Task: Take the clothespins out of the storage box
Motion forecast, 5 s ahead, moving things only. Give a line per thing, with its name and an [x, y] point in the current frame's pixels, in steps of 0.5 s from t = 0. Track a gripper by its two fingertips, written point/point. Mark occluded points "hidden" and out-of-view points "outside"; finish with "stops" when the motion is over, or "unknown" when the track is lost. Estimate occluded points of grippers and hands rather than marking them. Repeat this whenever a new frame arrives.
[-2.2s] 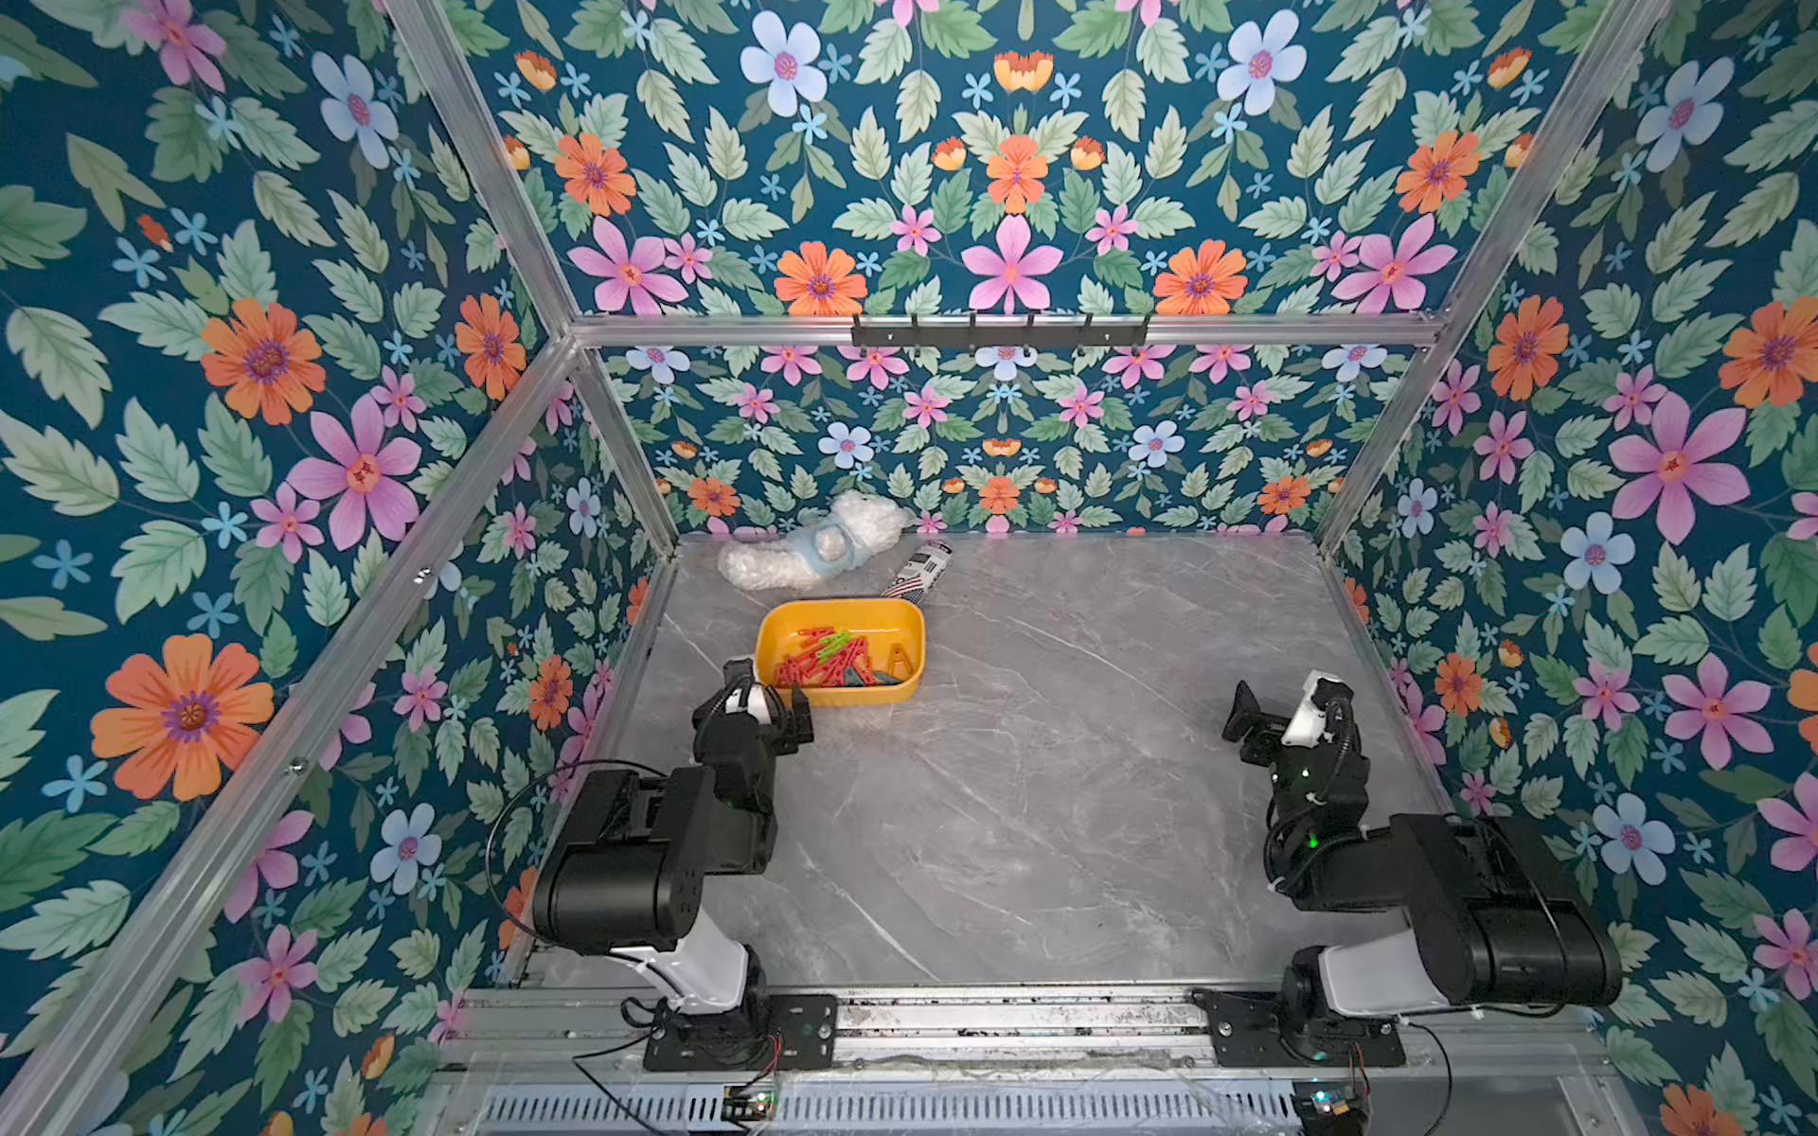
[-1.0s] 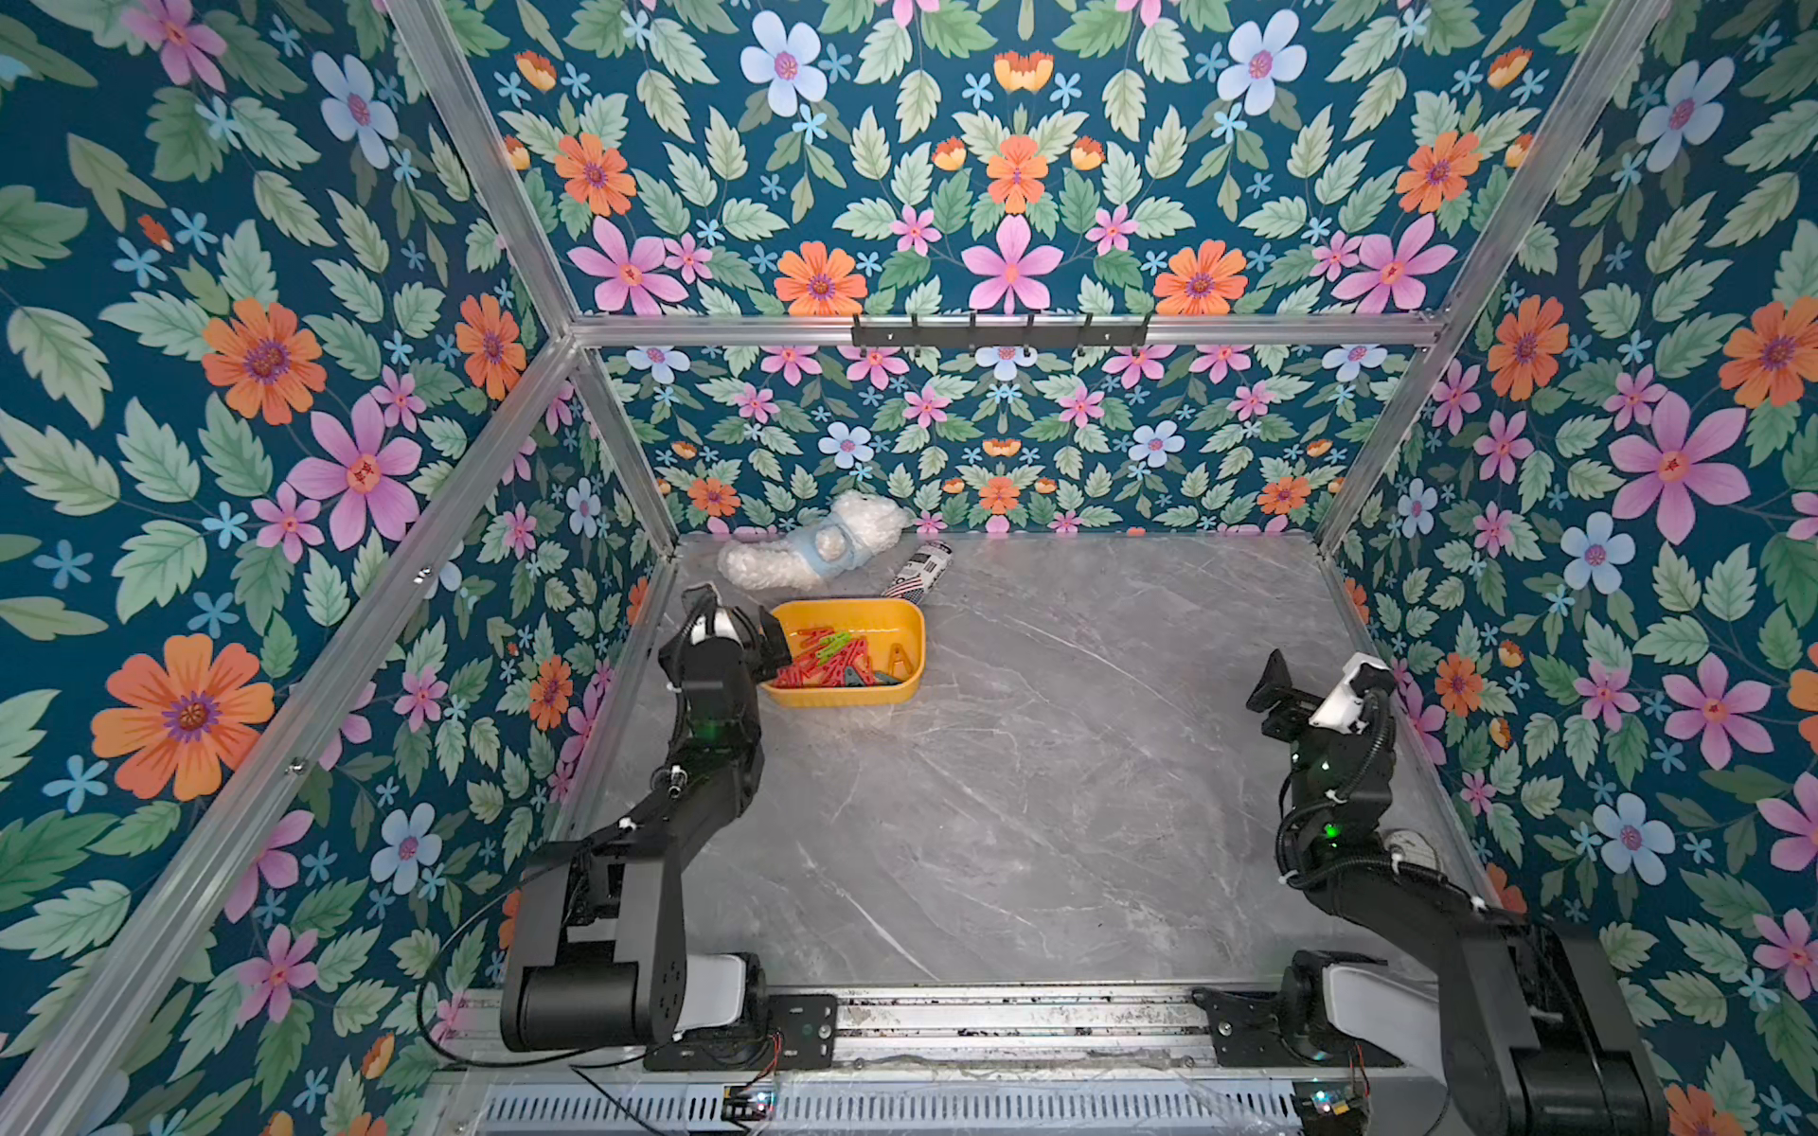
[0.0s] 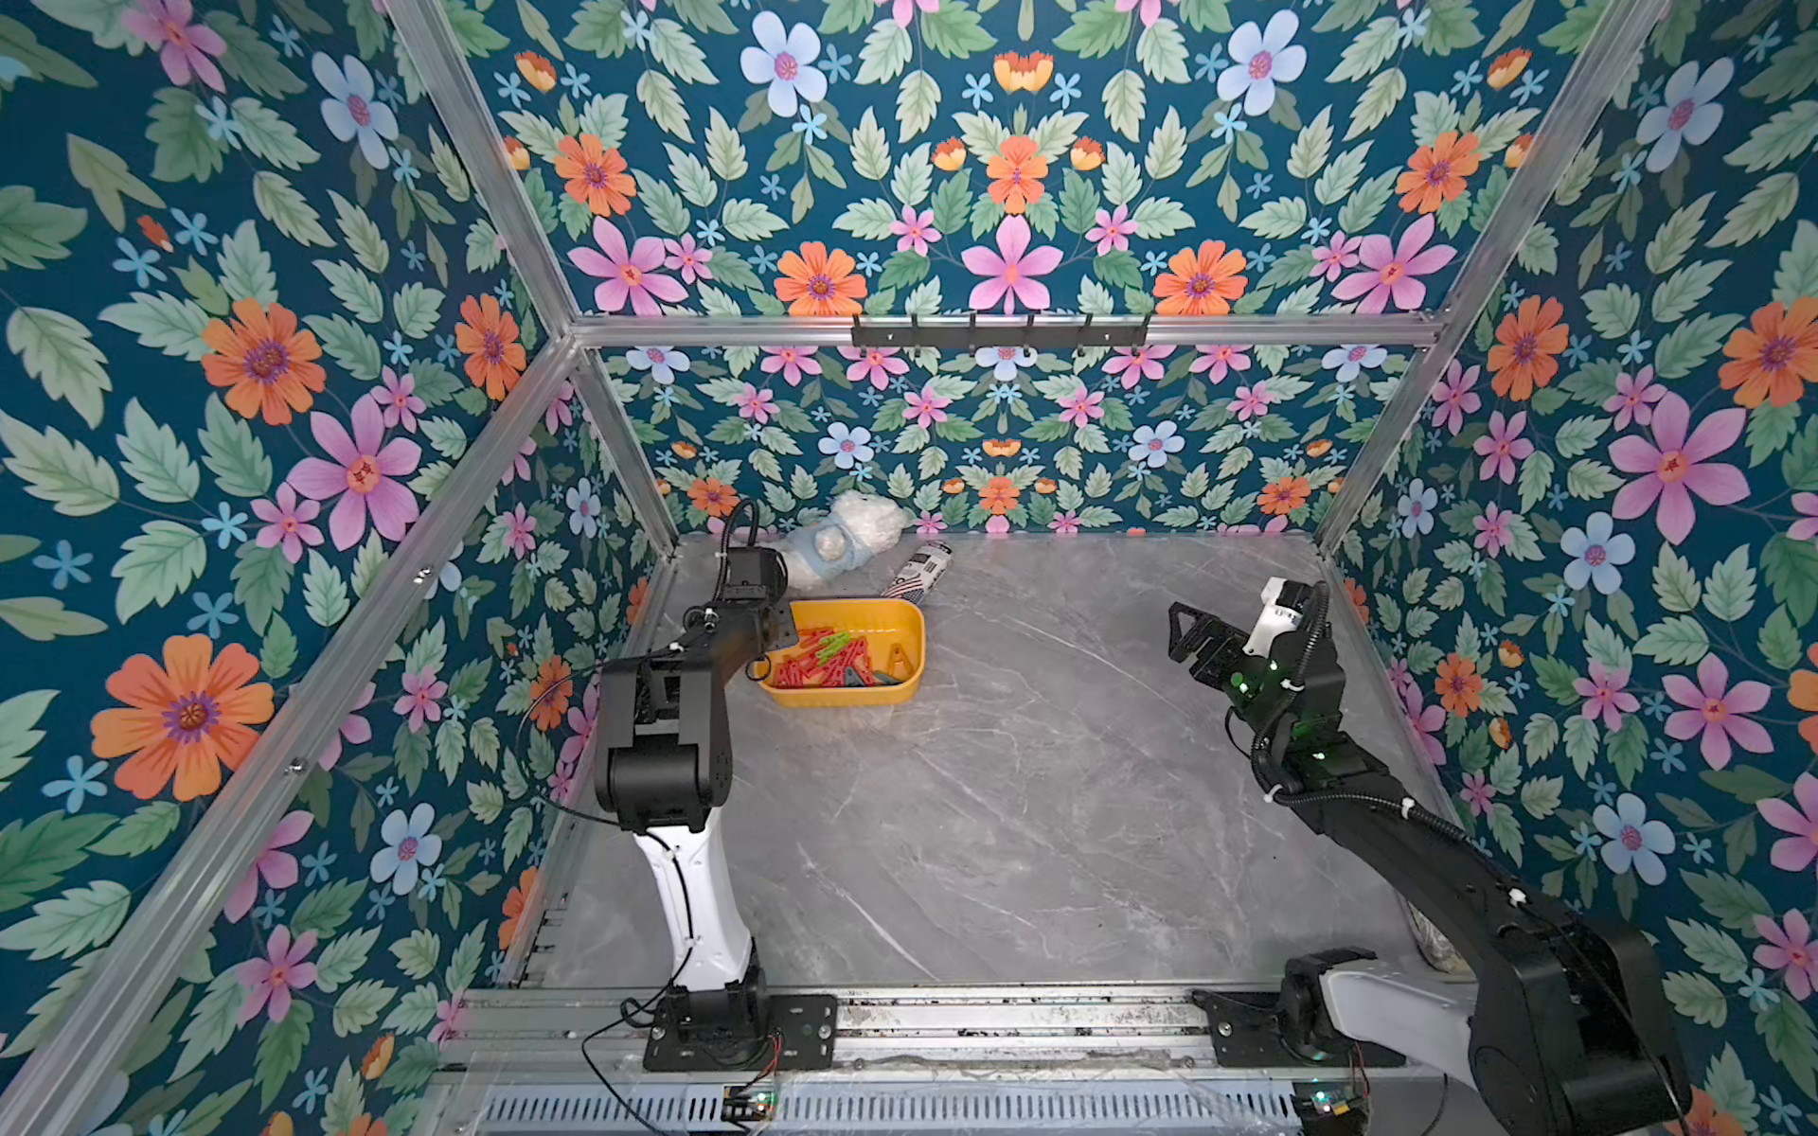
yellow storage box: [841, 650] [855, 639] [926, 682] [1014, 707] stops
orange clothespin: [898, 662] [906, 622] [977, 673] [1068, 699] [1077, 701] [1077, 701] [1077, 701] hidden hidden hidden hidden
red clothespin: [812, 636] [818, 639] [889, 670] [977, 693] stops
red clothespin: [858, 656] [878, 630] [952, 676] [1042, 701] stops
red clothespin: [846, 656] [864, 633] [937, 676] [1026, 701] stops
robot's left gripper: [744, 635]/[776, 627] [775, 649]/[778, 649] [841, 672]/[844, 672] [927, 695]/[930, 695] [938, 692]/[942, 692] [906, 677]/[960, 679] [879, 657]/[948, 652] [867, 663]/[936, 653] stops
robot's right gripper: [1176, 601]/[1221, 629] [1135, 617]/[1182, 642] [1127, 629]/[1173, 652] [1124, 634]/[1169, 658] [1086, 648]/[1137, 666] [1070, 658]/[1091, 665] [1063, 682]/[1075, 684] [1063, 699]/[1072, 701] [1064, 695]/[1065, 695] [1069, 679]/[1070, 679] [1078, 728]/[1080, 728]

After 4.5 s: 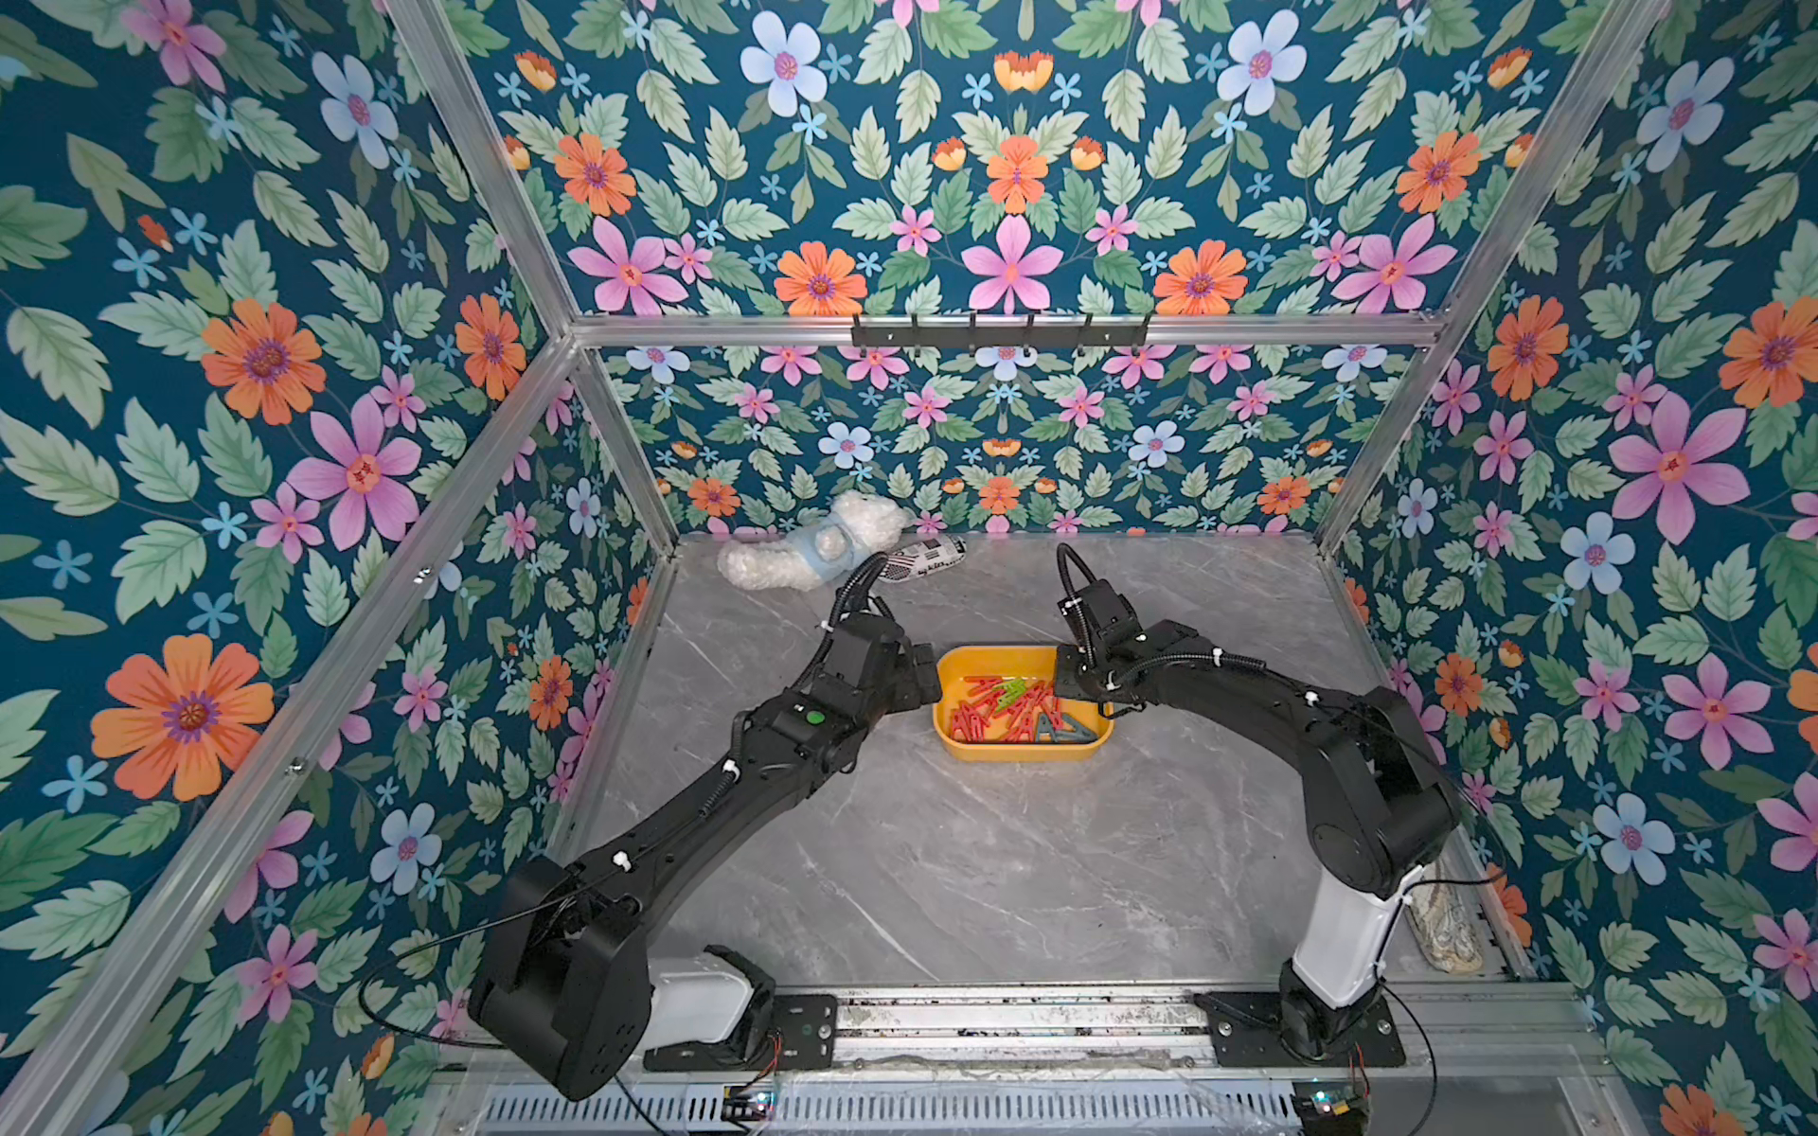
robot's left gripper: [860, 670]/[929, 658] [864, 673]/[932, 661] [866, 677]/[935, 666] [862, 688]/[931, 676] [865, 689]/[933, 678] [898, 689]/[953, 682] [952, 678]/[986, 678] [963, 679]/[986, 683] [963, 680]/[981, 687] [966, 688]/[980, 694] [971, 693]/[977, 695]
robot's right gripper: [1069, 679]/[1070, 679] [1078, 728]/[1079, 728] [1094, 812]/[1095, 812] [1083, 824]/[1085, 825] [1064, 804]/[1086, 814] [1060, 746]/[1120, 774] [1096, 720]/[1156, 749] [1091, 708]/[1150, 735] stops

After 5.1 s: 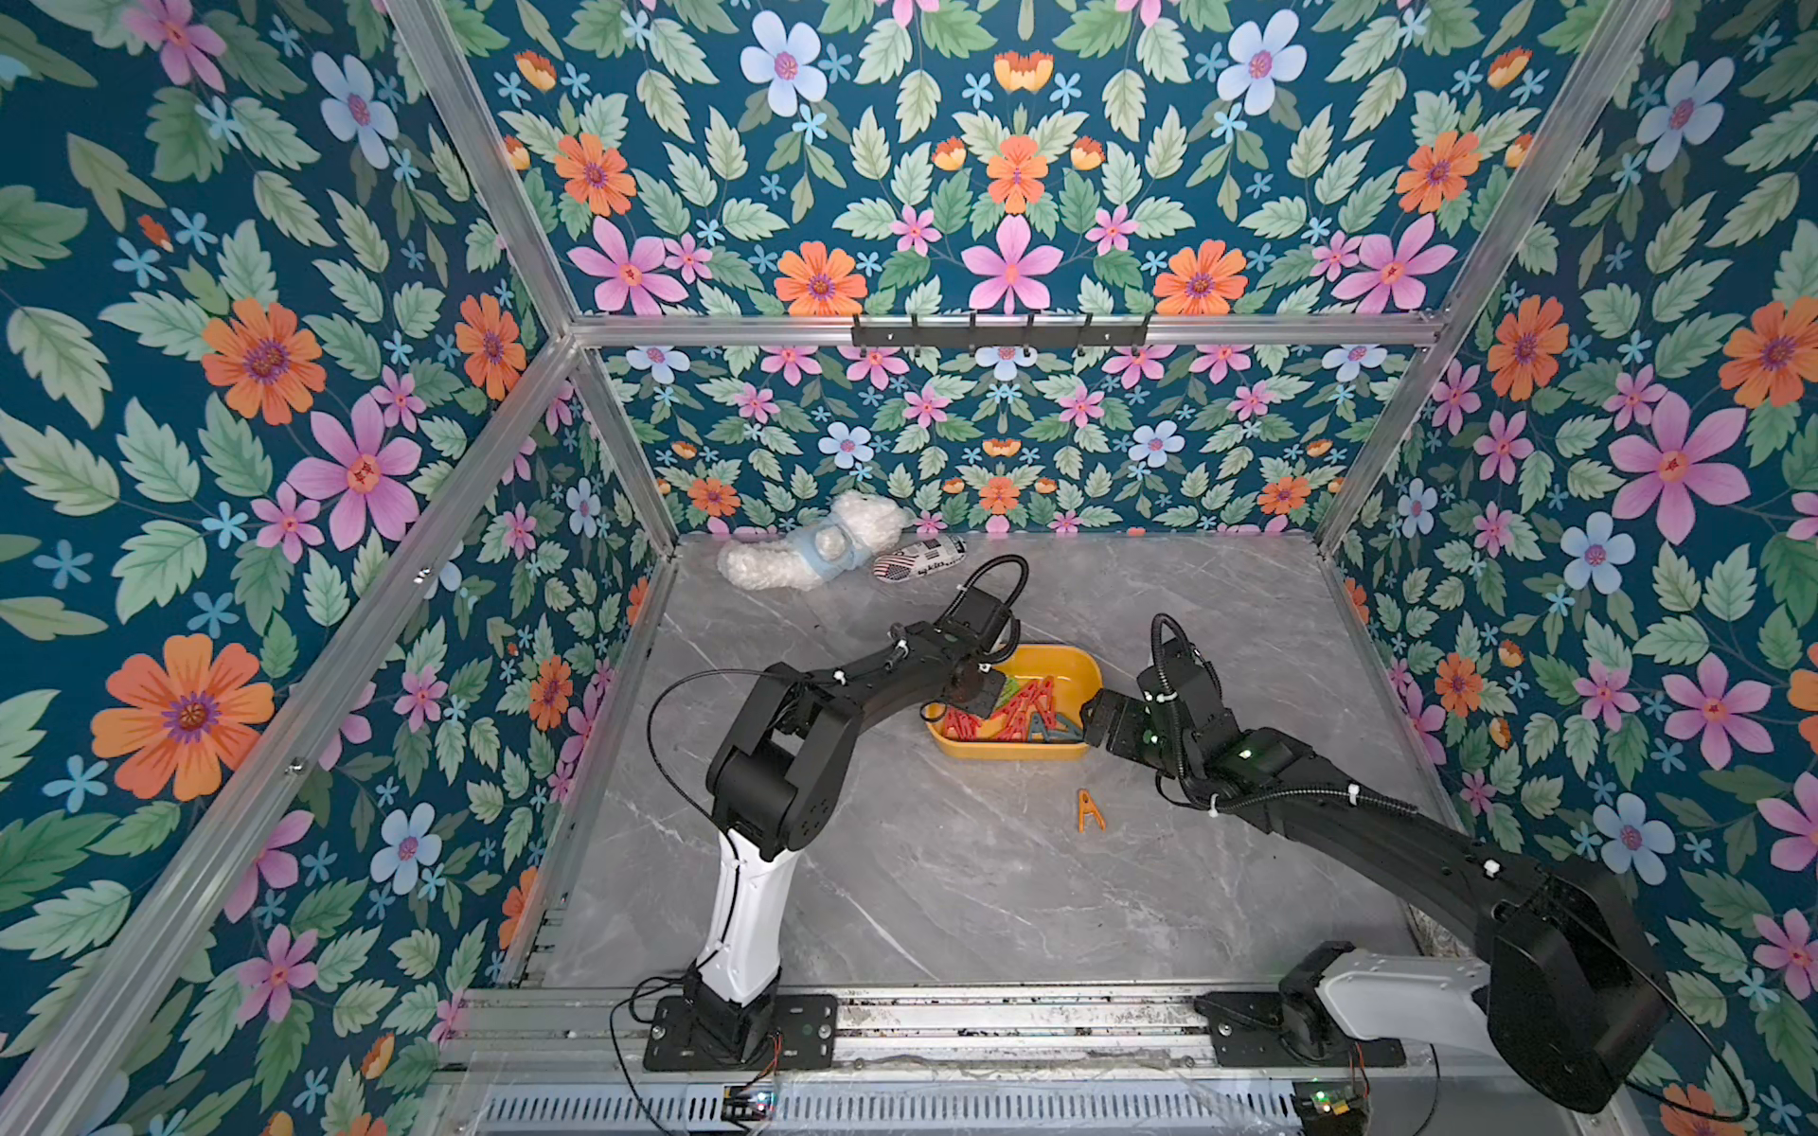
robot's left gripper: [972, 693]/[974, 693] [972, 691]/[972, 691] [970, 714]/[970, 714] [960, 775]/[960, 775] [953, 812]/[954, 812] [947, 819]/[952, 816] [944, 808]/[956, 802] [918, 757]/[985, 740] [879, 726]/[945, 708] [870, 706]/[933, 688] [871, 701]/[933, 683]
robot's right gripper: [1084, 707]/[1142, 733] [1082, 705]/[1138, 732] [1073, 708]/[1127, 733] [1060, 726]/[1112, 747] [1049, 738]/[1103, 755] [1049, 740]/[1103, 758] [1053, 735]/[1108, 753] [1052, 703]/[1094, 716] [1043, 694]/[1065, 701] [1038, 689]/[1053, 693] [1039, 693]/[1051, 696]

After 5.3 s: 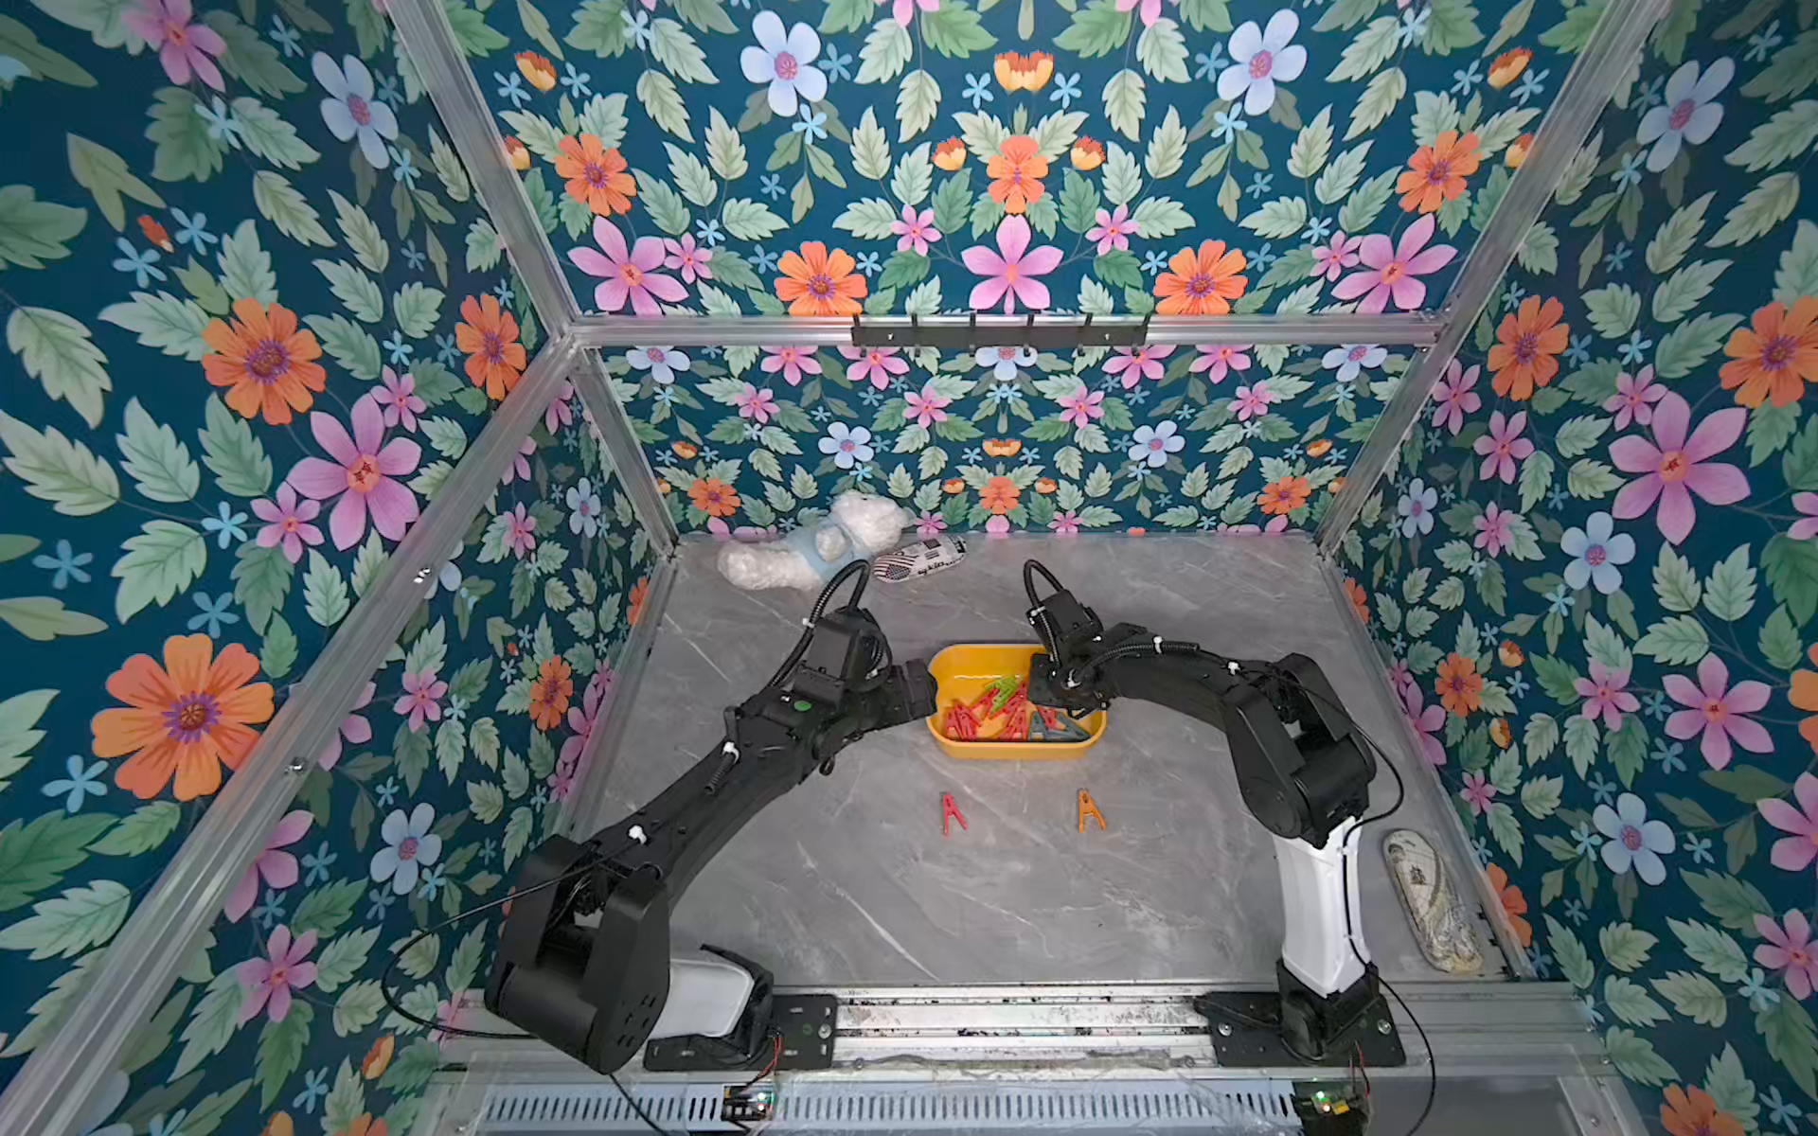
red clothespin: hidden hidden hidden hidden hidden hidden hidden hidden hidden [1039, 697] [1053, 752]
robot's left gripper: [872, 703]/[934, 684] [873, 709]/[934, 690] [873, 719]/[933, 699] [872, 719]/[932, 699] [876, 712]/[936, 692] [877, 710]/[937, 690] [876, 714]/[935, 694] [874, 714]/[934, 694] [874, 714]/[934, 694] [876, 714]/[936, 694] [903, 725]/[964, 711]
robot's right gripper: [1040, 690]/[1048, 692] [1043, 675]/[1048, 677] [1043, 692]/[1056, 695] [1026, 679]/[1046, 683] [1051, 692]/[1064, 694] [1040, 672]/[1059, 676] [1021, 693]/[1040, 696] [1026, 698]/[1036, 700] [1033, 691]/[1039, 692] [1041, 678]/[1047, 680] [1052, 740]/[1060, 743]

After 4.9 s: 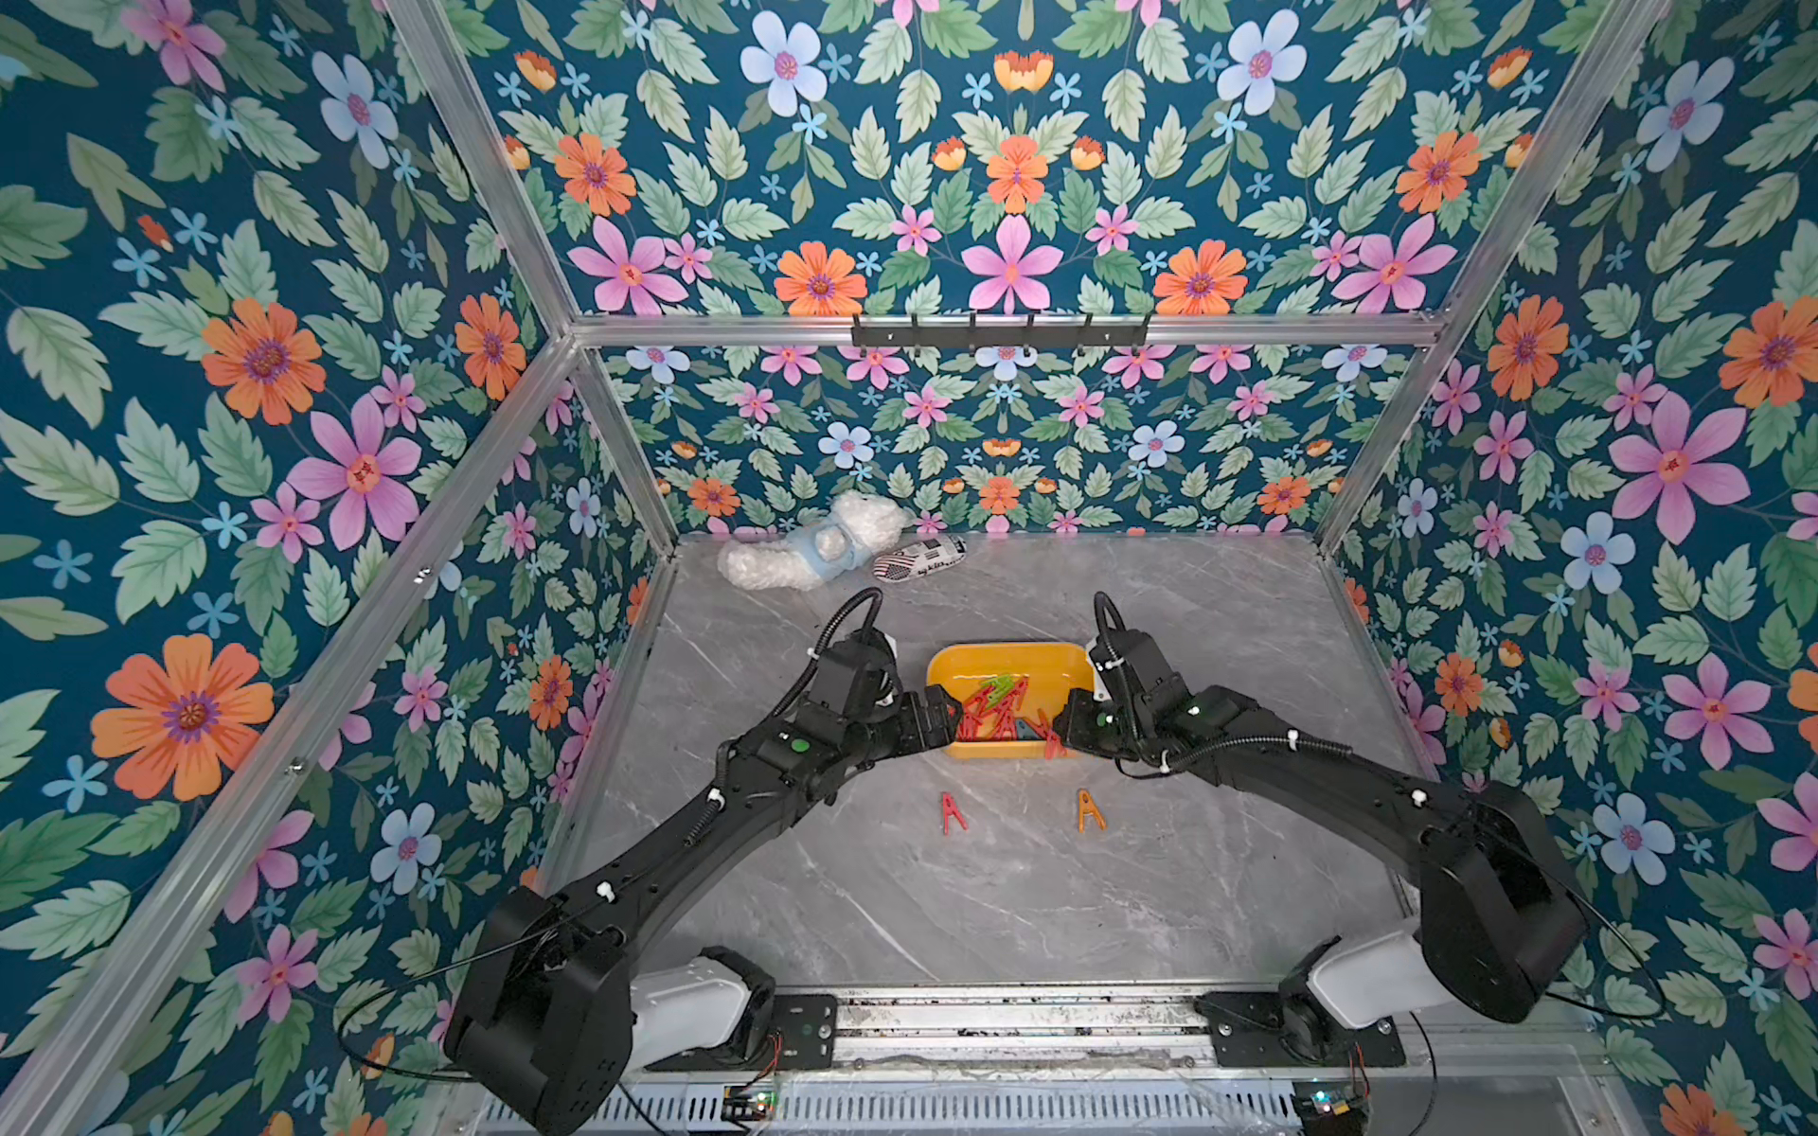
red clothespin: [1054, 741] [1050, 815] stops
robot's left gripper: [900, 725]/[961, 709] [907, 737]/[970, 725] [902, 743]/[966, 730] [899, 743]/[964, 731] [908, 728]/[973, 717] [954, 687]/[991, 686] [983, 677]/[1004, 682] [1012, 685]/[1028, 691] [1019, 689]/[1031, 694] [1026, 695]/[1034, 699] [1027, 703]/[1027, 703]
robot's right gripper: [1053, 726]/[1060, 729] [1050, 801]/[1058, 804] [1038, 804]/[1047, 808] [1033, 794]/[1052, 801] [1033, 732]/[1083, 751] [1073, 696]/[1127, 721] [1083, 687]/[1137, 713] stops

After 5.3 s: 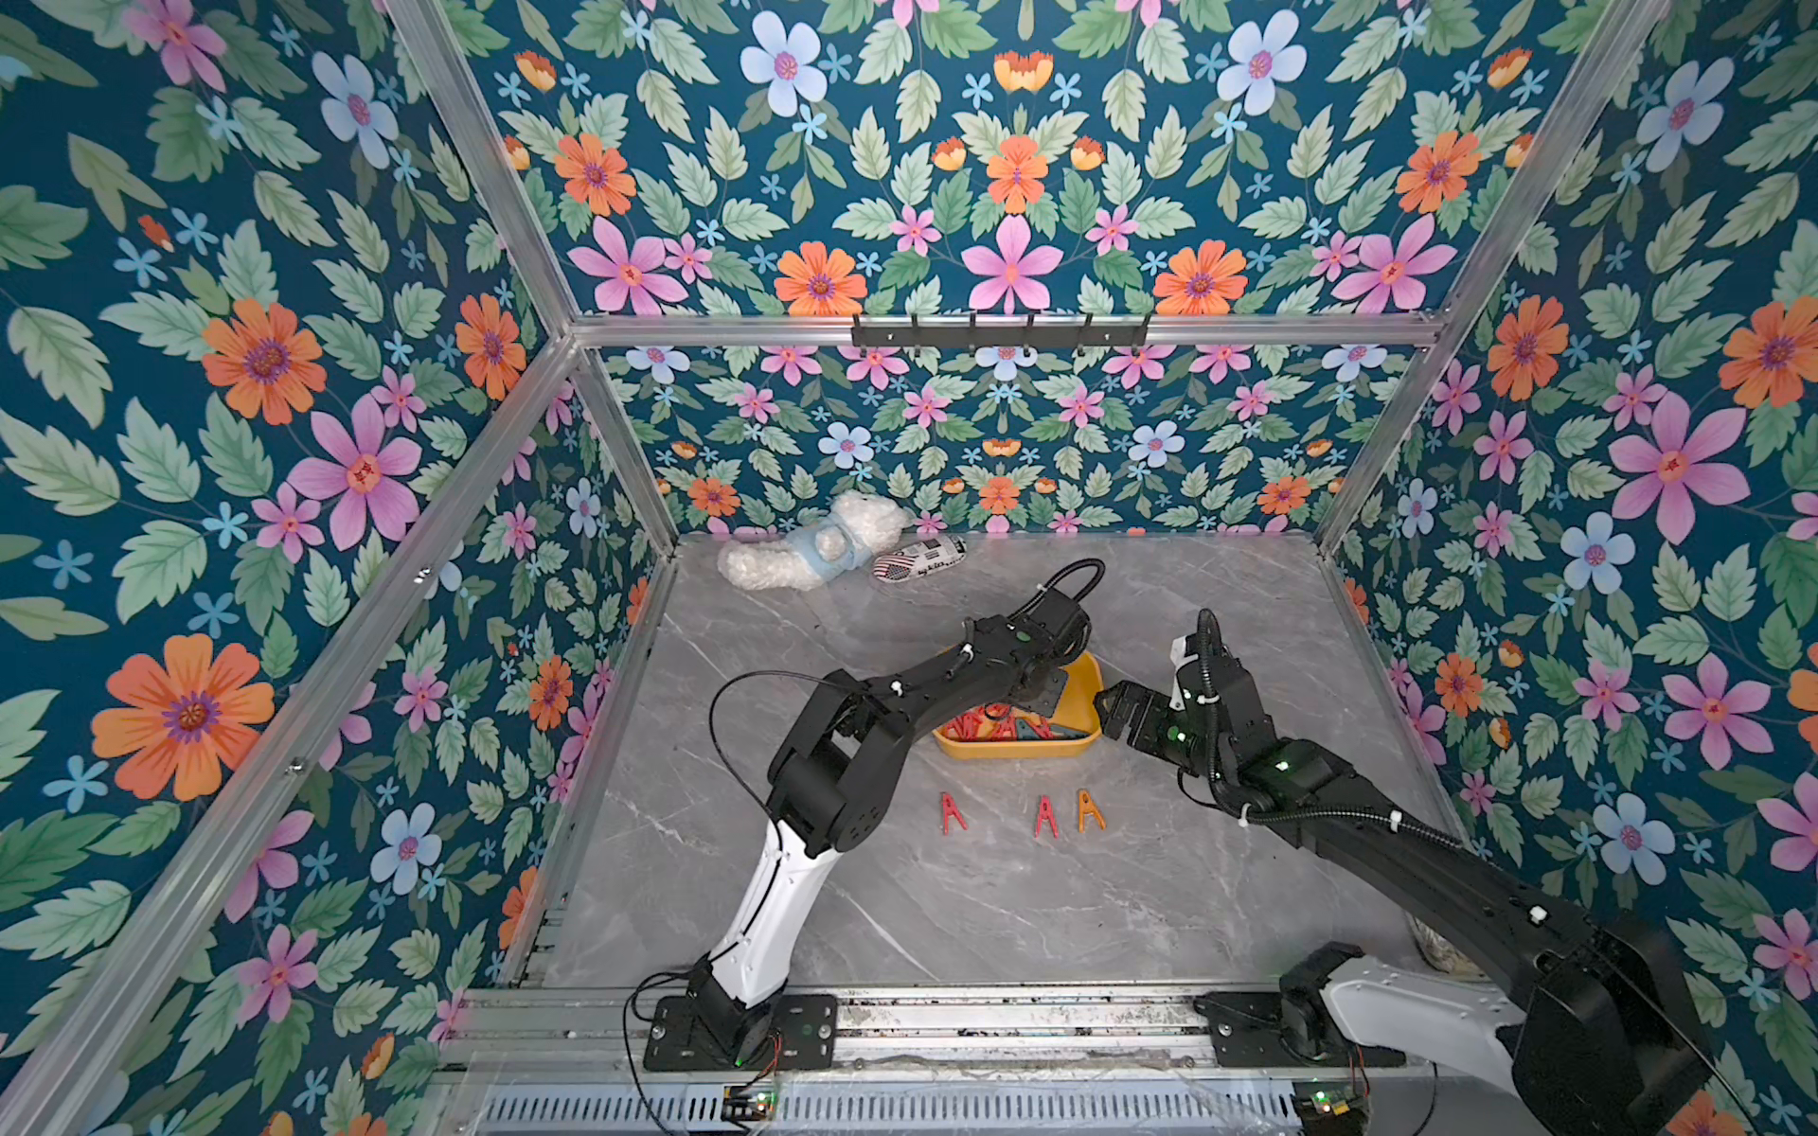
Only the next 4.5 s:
robot's left gripper: [1027, 691]/[1028, 691] [1017, 680]/[1018, 680] [963, 735]/[964, 735] [921, 805]/[922, 805] [922, 832]/[923, 832] [927, 834]/[928, 834] [922, 822]/[940, 819] [884, 780]/[955, 767] [852, 750]/[922, 731] [843, 747]/[912, 727]
robot's right gripper: [1098, 694]/[1151, 722] [1093, 691]/[1144, 718] [1058, 697]/[1106, 718] [1037, 711]/[1086, 728] [1034, 715]/[1083, 732] [1030, 716]/[1080, 733] [1025, 707]/[1074, 724] [1002, 685]/[1046, 698] [979, 680]/[1016, 690] [987, 681]/[1015, 689]

